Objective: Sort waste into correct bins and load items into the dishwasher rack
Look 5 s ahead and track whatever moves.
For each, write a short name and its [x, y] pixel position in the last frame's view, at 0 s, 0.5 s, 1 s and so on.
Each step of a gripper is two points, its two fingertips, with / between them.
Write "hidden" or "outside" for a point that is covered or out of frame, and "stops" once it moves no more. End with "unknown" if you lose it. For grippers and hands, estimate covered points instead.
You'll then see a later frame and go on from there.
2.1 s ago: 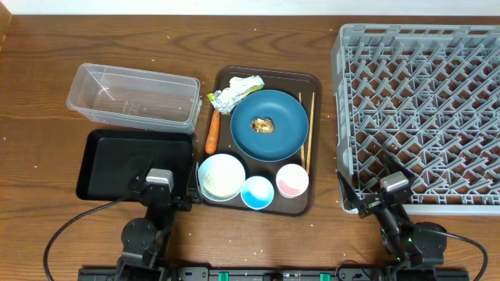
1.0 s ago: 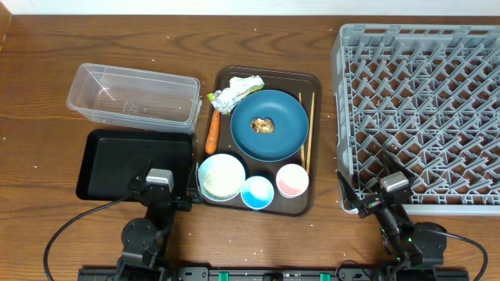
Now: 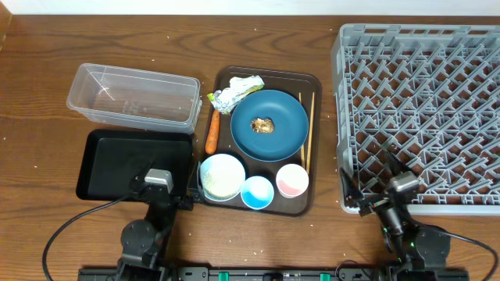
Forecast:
blue plate: [270, 125] [270, 125] [270, 125] [270, 125] [270, 125] [270, 125] [271, 126] [274, 129] [276, 132] [269, 124] [252, 107]
brown food scrap: [262, 125] [262, 125] [262, 125] [262, 125] [262, 125] [262, 125] [264, 126] [266, 127] [269, 129] [262, 120] [244, 101]
robot's left gripper: [158, 156]/[198, 161] [146, 135]/[191, 143] [178, 103]/[220, 103] [223, 126]/[252, 127] [221, 134]/[246, 137] [223, 136]/[244, 138] [230, 133]/[242, 134] [234, 129]/[242, 130] [240, 129]/[241, 129] [242, 131]/[243, 131] [220, 110]/[221, 110]
robot's right gripper: [343, 168]/[383, 152] [371, 134]/[419, 118] [352, 94]/[391, 94] [347, 97]/[385, 98] [347, 99]/[384, 101] [346, 103]/[384, 106] [346, 104]/[384, 107] [346, 106]/[384, 108] stops

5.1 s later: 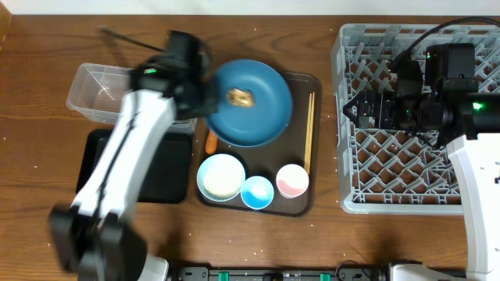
blue plate: [248, 103] [156, 139] [98, 155] [96, 143] [99, 137] [103, 134] [107, 131] [132, 116] [219, 94] [304, 94] [366, 80]
brown food scrap: [241, 98] [172, 147] [127, 176] [121, 176] hidden hidden [167, 169] [170, 173] hidden hidden hidden
robot's left gripper: [203, 106]/[204, 106] [84, 158]/[86, 157] [56, 172]/[57, 172] [69, 146]/[70, 146] [83, 133]/[83, 133] [92, 124]/[92, 124] [89, 122]/[90, 122] [96, 123]/[97, 123] [206, 97]/[208, 97] [257, 92]/[258, 92] [242, 89]/[286, 93]
robot's right gripper: [346, 109]/[384, 112] [347, 106]/[384, 108] [347, 105]/[384, 107] [347, 105]/[384, 108] [347, 105]/[384, 108] [347, 105]/[384, 107] [347, 104]/[384, 106] [347, 105]/[384, 108] [342, 99]/[375, 99] [331, 96]/[337, 94] [406, 83]/[407, 83]

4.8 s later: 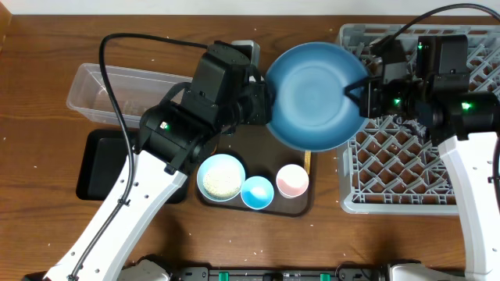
blue plate: [318, 96] [390, 72] hidden hidden hidden hidden hidden hidden [429, 108] [421, 110] [418, 112]
robot's left gripper: [252, 91]/[276, 91] [238, 92]/[282, 98] [228, 101]/[273, 108] [224, 106]/[269, 113] [224, 107]/[269, 115] [224, 108]/[269, 115] [223, 108]/[269, 115] [223, 108]/[269, 115] [223, 108]/[269, 115] [221, 105]/[266, 117] [163, 130]/[212, 129]
robot's right gripper: [351, 89]/[352, 89] outside outside outside outside outside outside [443, 80]/[490, 67] [414, 66]/[463, 68] [372, 71]/[410, 70] [312, 120]/[343, 116]

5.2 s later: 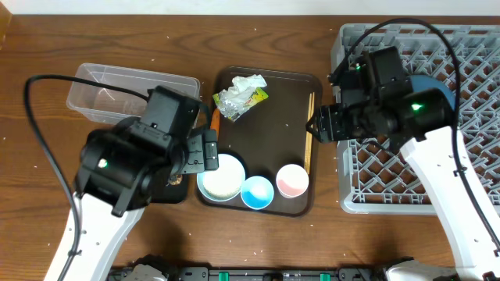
light blue cup: [257, 192] [257, 192] [257, 192] [257, 192] [256, 165] [255, 131] [260, 111] [268, 110] [297, 99] [401, 109] [492, 152]
robot's left gripper: [160, 148]/[208, 146] [177, 164]/[221, 161] [209, 178]/[245, 183] [227, 184]/[255, 191] [245, 192]/[246, 193] [225, 139]/[226, 139] [249, 104]/[249, 104] [253, 109]/[254, 109] [246, 102]/[256, 104] [236, 95]/[246, 97] [236, 96]/[246, 97]
robot's right gripper: [309, 126]/[334, 124] [305, 142]/[327, 140] [310, 123]/[332, 124] [314, 124]/[337, 127] [314, 125]/[337, 127] [306, 123]/[328, 124] [284, 128]/[284, 114] [278, 122]/[274, 102] [280, 113]/[281, 99] [424, 114]/[445, 123] [498, 153]/outside

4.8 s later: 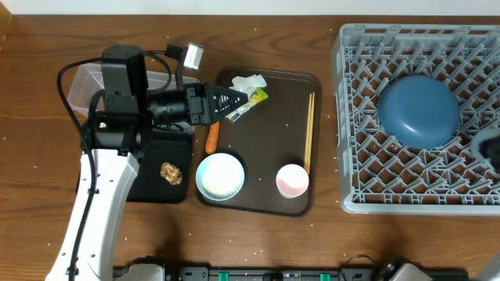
light blue cup: [489, 146] [493, 159] [488, 162] [482, 164] [477, 165] [477, 165] hidden hidden hidden [477, 165] [477, 165]
pink cup: [292, 180] [292, 180] [291, 180] [290, 180] [289, 180] [266, 103] [279, 105] [281, 109] [317, 106] [478, 105] hidden
robot's left gripper: [236, 96]/[246, 97] [236, 96]/[246, 97] [245, 119]/[264, 122] [261, 153]/[286, 165] [275, 171]/[276, 171] [246, 96]/[247, 96] [263, 101]/[264, 101] [264, 102]/[264, 103] [254, 91]/[260, 98] [250, 90]/[257, 96] [249, 91]/[257, 96]
robot's right gripper: [491, 147]/outside outside [484, 133]/outside [445, 101]/[466, 123] [436, 104]/[460, 124] [387, 101]/[407, 104] [302, 117]/[313, 93] [283, 131]/[288, 106] [311, 109]/[324, 96] [481, 111]/[496, 127] outside

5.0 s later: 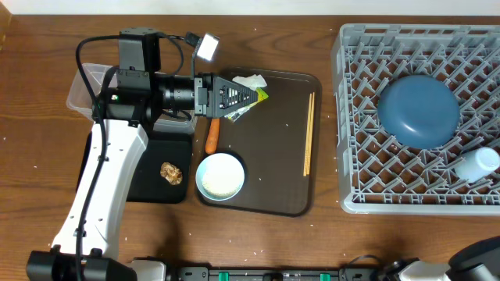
crumpled white napkin: [245, 87] [245, 87] [245, 87] [245, 87] [245, 87] [245, 87] [246, 88] [237, 81] hidden [184, 108] [184, 108]
robot's left gripper: [249, 91]/[257, 96] [249, 93]/[257, 97] [235, 102]/[254, 98] [176, 122]/[216, 119] [213, 90]/[250, 100] [230, 88]/[254, 95] [241, 100]/[242, 101] [216, 94]/[217, 94] [161, 100]/[175, 98] [213, 79]/[241, 84] [239, 98]/[260, 108]
robot's right gripper: outside outside outside [416, 66]/[441, 82] [377, 81]/[407, 92] [376, 91]/[404, 102] stops

